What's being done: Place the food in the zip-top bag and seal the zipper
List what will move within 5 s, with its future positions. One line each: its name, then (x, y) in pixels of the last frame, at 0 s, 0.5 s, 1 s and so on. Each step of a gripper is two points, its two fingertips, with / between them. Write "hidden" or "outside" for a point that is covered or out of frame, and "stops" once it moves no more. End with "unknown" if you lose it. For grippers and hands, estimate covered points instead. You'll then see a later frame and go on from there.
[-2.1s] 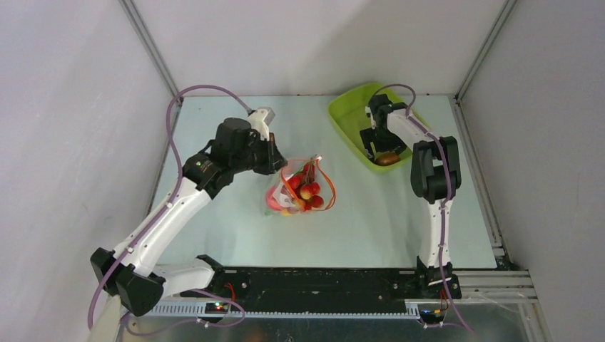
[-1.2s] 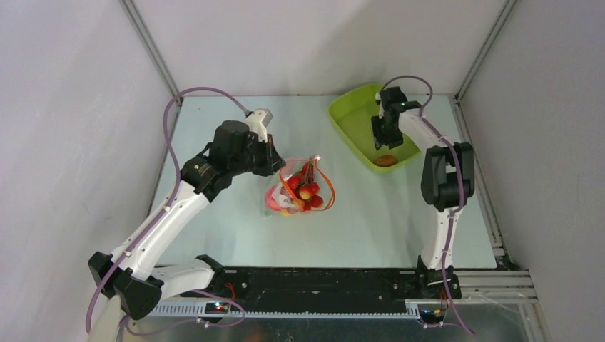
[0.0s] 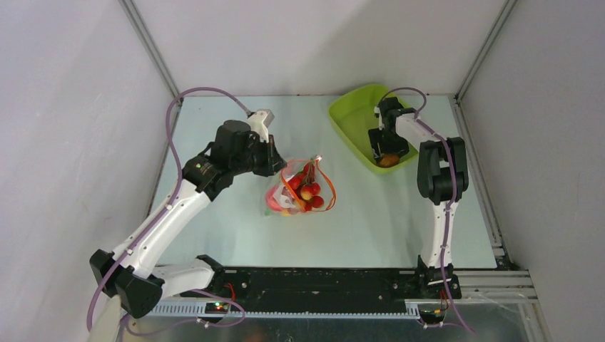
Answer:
brown oval potato: (389, 160) (388, 159) (388, 158) (387, 161) (387, 161) (387, 161) (388, 162) (384, 160) (376, 155) (372, 150) (372, 150)
right gripper: (377, 159)/(401, 155) (381, 145)/(399, 143) (386, 132)/(397, 132) (377, 149)/(398, 148) (372, 158)/(398, 156) (377, 152)/(398, 151) (386, 142)/(397, 141) (383, 147)/(397, 146) (378, 165)/(398, 163) (372, 156)/(394, 155) (368, 143)/(385, 141)

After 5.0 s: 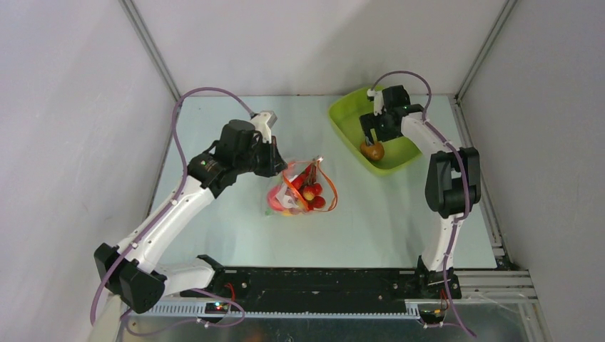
brown oval potato: (372, 150) (372, 150) (372, 150) (371, 144) (370, 130) (314, 162) (303, 169) (297, 174) (336, 175) (379, 176) (421, 177)
clear zip-top bag with orange zipper and toy food: (301, 187) (302, 187) (302, 187) (302, 187) (299, 188) (298, 189) (305, 195) (312, 201) stops
left gripper: (286, 167)/(287, 164) (286, 168)/(287, 165) (286, 169)/(287, 166) (286, 169)/(287, 166) (285, 167)/(286, 164) (285, 166)/(285, 163) (286, 165)/(287, 163) (287, 164)/(288, 162) (325, 182)/(324, 172) (365, 200)/(363, 183) (405, 219)/(402, 194)
right gripper: (369, 144)/(386, 140) (364, 136)/(382, 152) (359, 142)/(376, 156) (358, 141)/(375, 155) (361, 135)/(375, 146) (311, 176)/(330, 186) (299, 183)/(317, 193) (292, 185)/(307, 195) (329, 185)/(341, 197) (369, 184)/(378, 198) (410, 183)/(415, 199)

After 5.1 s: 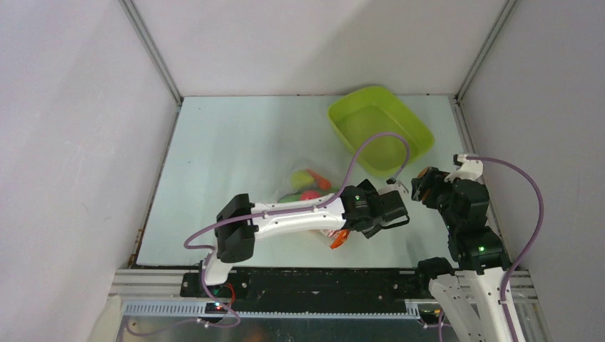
brown oval potato: (425, 178) (425, 179) (421, 181) (399, 178) (362, 183) (337, 176) (331, 178) (321, 187) (312, 196) stops
clear zip-top bag with orange zipper and toy food: (316, 201) (316, 201) (335, 203) (336, 201) (334, 202) (335, 200) (330, 202) (326, 201) stops
left gripper: (409, 221)/(406, 196) (409, 228)/(403, 201) (399, 207)/(392, 188) (337, 184)/(339, 178) (321, 189)/(323, 182) (317, 191)/(319, 183) (313, 191)/(315, 183) (309, 193)/(311, 186) (305, 197)/(307, 190) stops
right gripper: (414, 183)/(419, 199) (414, 185)/(418, 201) (408, 186)/(412, 205) (382, 189)/(399, 211) (351, 198)/(373, 217) (326, 191)/(347, 208) (318, 191)/(337, 209) (320, 194)/(338, 212) (329, 191)/(346, 210) (339, 191)/(350, 203) (343, 194)/(348, 199)

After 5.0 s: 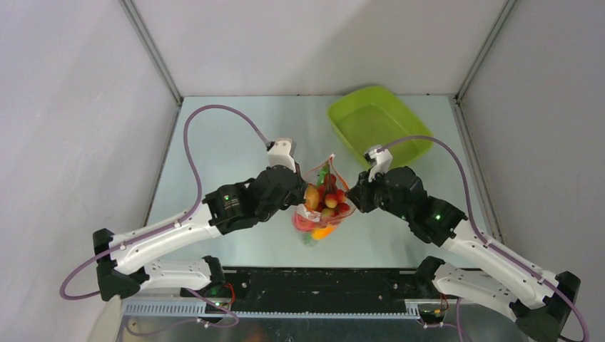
brown oval potato: (312, 197) (316, 202) (327, 202) (333, 203) (333, 205) (331, 209) stops
left gripper: (304, 197)/(306, 191) (315, 198)/(317, 192) (319, 201)/(320, 194) (310, 204)/(312, 193) (285, 209)/(292, 188) (277, 211)/(284, 185) (294, 201)/(290, 179) (299, 199)/(294, 181) (299, 200)/(296, 186) (298, 199)/(295, 189) (297, 197)/(296, 194)
right gripper: (346, 194)/(351, 198) (325, 190)/(329, 194) (323, 173)/(326, 177) (321, 165)/(324, 169) (319, 169)/(322, 172) (319, 171)/(322, 174) (319, 169)/(322, 173) (319, 167)/(321, 170) (318, 164)/(320, 167) (318, 165)/(320, 168) (325, 166)/(325, 172)

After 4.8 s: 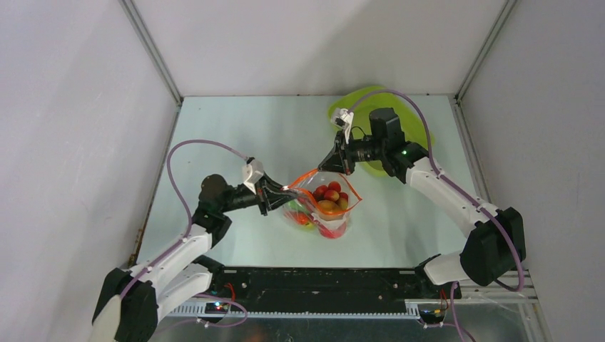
brown oval potato: (327, 207) (326, 211) (326, 211) (326, 211) (334, 208) (356, 202) (371, 200) (366, 204) (364, 207) stops
clear zip-top bag with orange zipper and toy food: (322, 203) (320, 206) (319, 208) (318, 208) (324, 205) (342, 193) (354, 189) stops
left gripper: (298, 196)/(297, 193) (296, 199)/(295, 197) (295, 201)/(294, 199) (294, 202)/(293, 199) (293, 204)/(292, 201) (292, 208)/(291, 205) (298, 213)/(294, 202) (321, 218)/(315, 198) (338, 221)/(330, 194) (340, 213)/(335, 192) (343, 206)/(340, 193)
right gripper: (318, 167)/(320, 170) (341, 165)/(336, 176) (359, 177)/(351, 193) (359, 183)/(351, 199) (362, 182)/(356, 196) (371, 169)/(371, 176) (372, 165)/(374, 169) (368, 169)/(370, 173) (365, 173)/(367, 177) stops

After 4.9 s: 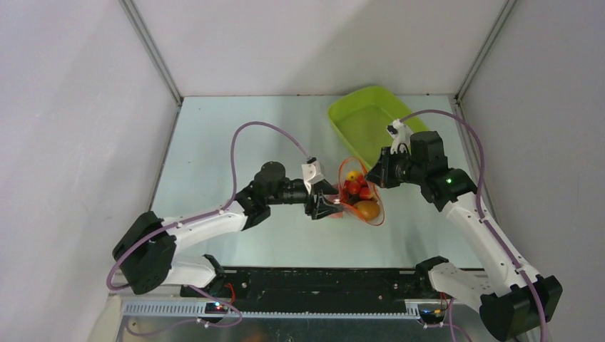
brown oval potato: (367, 210) (367, 207) (357, 208) (353, 210) (352, 215) (351, 218) stops
clear zip-top bag with orange zipper and toy food: (357, 193) (351, 193) (342, 203) (338, 208) (339, 209) (339, 212) (339, 214) stops
left gripper: (343, 209)/(339, 193) (339, 197)/(338, 194) (325, 199)/(324, 196) (319, 202)/(318, 199) (319, 204)/(319, 201) stops
right gripper: (366, 175)/(368, 179) (369, 176)/(370, 179) (375, 181)/(377, 184) (372, 179)/(370, 188) (357, 172)/(353, 191) (318, 184)/(321, 201) (310, 190)/(315, 203) (307, 195)/(313, 204) stops

